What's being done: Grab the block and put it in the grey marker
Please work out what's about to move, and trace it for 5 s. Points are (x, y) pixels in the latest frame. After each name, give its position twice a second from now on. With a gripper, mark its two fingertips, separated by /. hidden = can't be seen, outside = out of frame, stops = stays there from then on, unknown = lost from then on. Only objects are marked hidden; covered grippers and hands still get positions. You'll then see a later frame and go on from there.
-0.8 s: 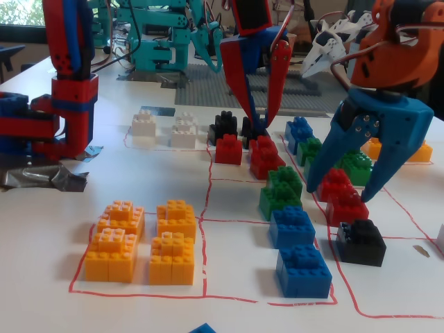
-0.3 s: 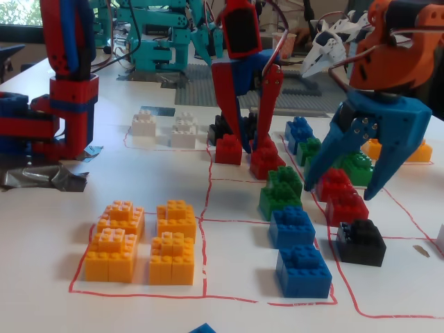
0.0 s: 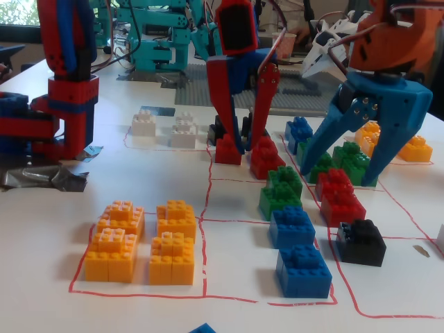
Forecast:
orange block: (112, 256) (112, 256) (112, 256) (112, 256) (112, 256) (112, 256) (112, 256) (111, 256) (108, 256) (108, 250) (120, 219)
left gripper: (242, 153)/(249, 150) (178, 113)/(185, 110) (75, 111)/(112, 117) (62, 148)/(138, 150) (51, 192)/(132, 195) (66, 219)/(142, 225) (69, 231)/(144, 238) (69, 239)/(142, 247) (77, 245)/(139, 252) (85, 243)/(139, 250) (96, 213)/(150, 221)
right gripper: (303, 174)/(365, 185) (368, 182)/(384, 186) (375, 142)/(382, 144) (395, 121)/(401, 123) (400, 118)/(406, 121) (404, 122)/(409, 125) (406, 122)/(412, 125) stops

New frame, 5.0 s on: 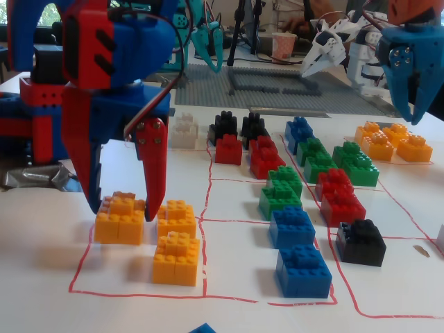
orange block: (120, 219) (181, 146) (250, 94) (224, 86) (197, 78) (175, 75) (166, 93) (160, 96) (157, 103) stops
left gripper: (96, 213)/(150, 221) (155, 146)/(209, 151) (228, 98)/(268, 91) (204, 89)/(239, 82) (180, 80)/(209, 74) (161, 77)/(184, 71) (154, 96)/(174, 89) (148, 100)/(167, 92) (145, 100)/(170, 95) (152, 84)/(175, 78) (164, 66)/(177, 63)
right gripper: (408, 121)/(414, 125) (408, 121)/(414, 125) (408, 121)/(414, 125) (410, 123)/(417, 126) (413, 124)/(419, 128) (418, 127)/(424, 130) (433, 140)/(439, 144) (369, 155)/(421, 160) (344, 177)/(410, 182) (332, 184)/(399, 189) (329, 194)/(391, 197)

